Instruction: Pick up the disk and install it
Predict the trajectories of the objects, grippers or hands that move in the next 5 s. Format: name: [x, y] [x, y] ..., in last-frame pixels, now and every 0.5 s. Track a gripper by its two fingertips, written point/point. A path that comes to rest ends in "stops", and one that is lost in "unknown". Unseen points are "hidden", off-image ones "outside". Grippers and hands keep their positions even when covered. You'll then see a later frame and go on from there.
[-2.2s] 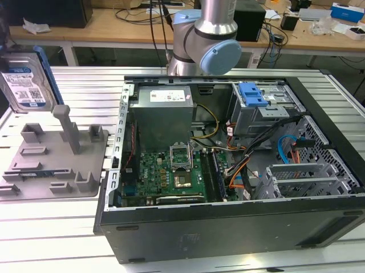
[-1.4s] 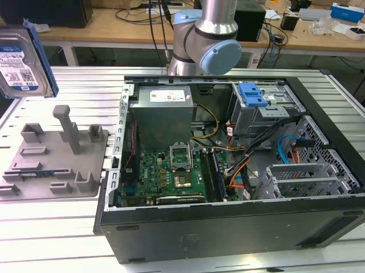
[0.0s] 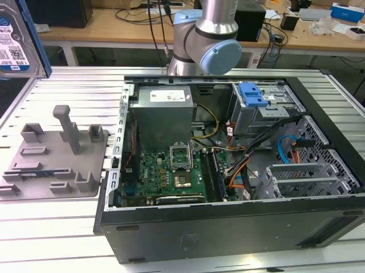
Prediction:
hard disk in blue caddy: [12, 39] [11, 38] [11, 38] [13, 38] [17, 39] [25, 42] [33, 44] [42, 48] [51, 51] [61, 55] [73, 58]
gripper: outside outside outside outside outside outside [7, 22]/outside [18, 25]/[11, 31] [29, 28]/[23, 35] [42, 32]/[36, 39] [54, 35]/[49, 43]

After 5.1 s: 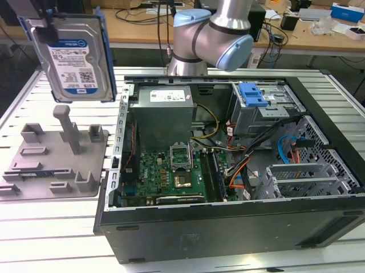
hard disk in blue caddy: [75, 59] [83, 62] [101, 68] [119, 73] [134, 78] [149, 82] [163, 86] [178, 91] [196, 96] [212, 102] [225, 106]
gripper: [56, 36]/[51, 44] [67, 39]/[62, 47] [86, 44]/[82, 53] [100, 49]/[98, 58] [115, 53]/[112, 62] [132, 58]/[131, 68] [148, 62]/[147, 73] [164, 67]/[165, 78] [182, 73]/[184, 84] [198, 77]/[201, 89] [220, 84]/[225, 97]

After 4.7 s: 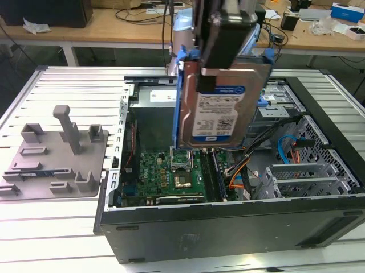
hard disk in blue caddy: [217, 104] [230, 107] [238, 110] [238, 110] [238, 110] [238, 110] [238, 109] [238, 109] [240, 110] [244, 111] [248, 112]
gripper: [206, 80]/[209, 92] [221, 84]/[226, 97] [221, 84]/[226, 97] [221, 84]/[226, 97] [221, 84]/[226, 97] [221, 84]/[226, 97] [221, 83]/[226, 96] [221, 83]/[226, 96] [222, 83]/[227, 96] [226, 85]/[232, 99] [230, 86]/[235, 100]

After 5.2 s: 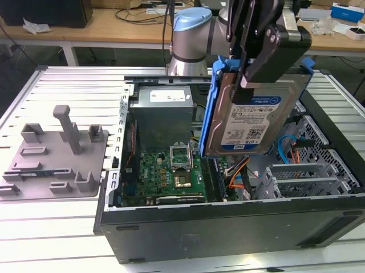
hard disk in blue caddy: [250, 113] [261, 114] [271, 115] [282, 116] [294, 118] [305, 119] [316, 120] [325, 121] [332, 121] [335, 122] [337, 122]
gripper: [233, 87]/[238, 100] [241, 87]/[247, 101] [257, 89]/[264, 103] [272, 91]/[281, 105] [283, 92]/[292, 106] [295, 93]/[305, 108] [307, 94]/[318, 109] [314, 94]/[325, 109] [321, 95]/[333, 109] [326, 96]/[337, 110] [325, 95]/[337, 110]

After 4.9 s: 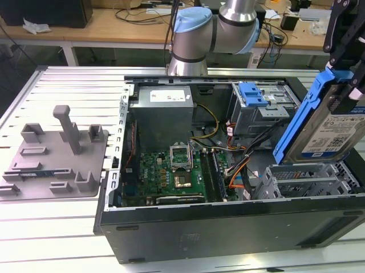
hard disk in blue caddy: [337, 122] [337, 122] [337, 121] [338, 120] [337, 121] [337, 123] [336, 124] [336, 125] [335, 127] [335, 129] [334, 131]
gripper: [325, 95]/[337, 110] [326, 94]/[338, 108] [327, 94]/[338, 108] [325, 94]/[337, 108] [324, 96]/[335, 110] [324, 97]/[335, 111] [324, 98]/[335, 112] [324, 100]/[335, 114] [323, 102]/[334, 116] [323, 104]/[333, 117] [322, 107]/[332, 121]

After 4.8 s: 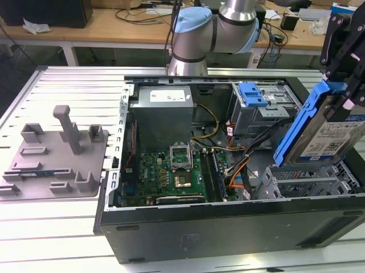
hard disk in blue caddy: [334, 130] [333, 134] [332, 137] [330, 139] [329, 141] [328, 144] [326, 147] [324, 150] [322, 154] [319, 157] [305, 175]
gripper: [322, 105]/[333, 119] [322, 110]/[332, 124] [321, 113]/[331, 127] [319, 115]/[329, 129] [318, 117]/[328, 131] [316, 120]/[326, 134] [314, 124]/[323, 138] [311, 128]/[321, 142] [308, 132]/[317, 146] [306, 137]/[314, 151] [304, 139]/[313, 154]

